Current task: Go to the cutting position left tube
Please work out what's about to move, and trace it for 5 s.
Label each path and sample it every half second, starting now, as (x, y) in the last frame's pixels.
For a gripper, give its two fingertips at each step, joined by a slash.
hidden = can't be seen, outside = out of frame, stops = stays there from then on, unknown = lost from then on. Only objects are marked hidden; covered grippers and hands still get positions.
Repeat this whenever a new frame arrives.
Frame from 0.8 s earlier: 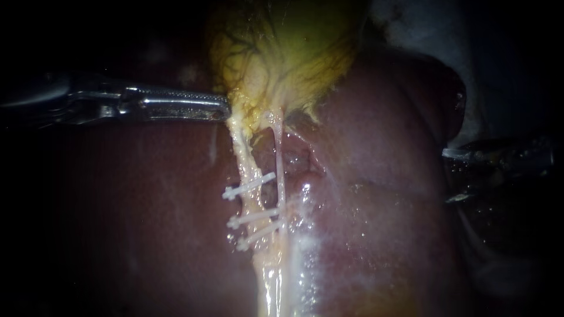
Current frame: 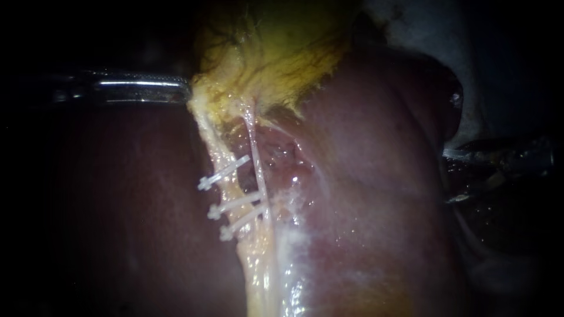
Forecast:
right gripper: (443, 151)/(448, 202) (433, 152)/(437, 202) (399, 158)/(407, 208) (357, 159)/(368, 209) (312, 157)/(324, 205) (288, 161)/(300, 207) (263, 166)/(276, 208) (242, 171)/(255, 210) (234, 175)/(241, 211) (213, 182)/(222, 215) (189, 189)/(203, 219)

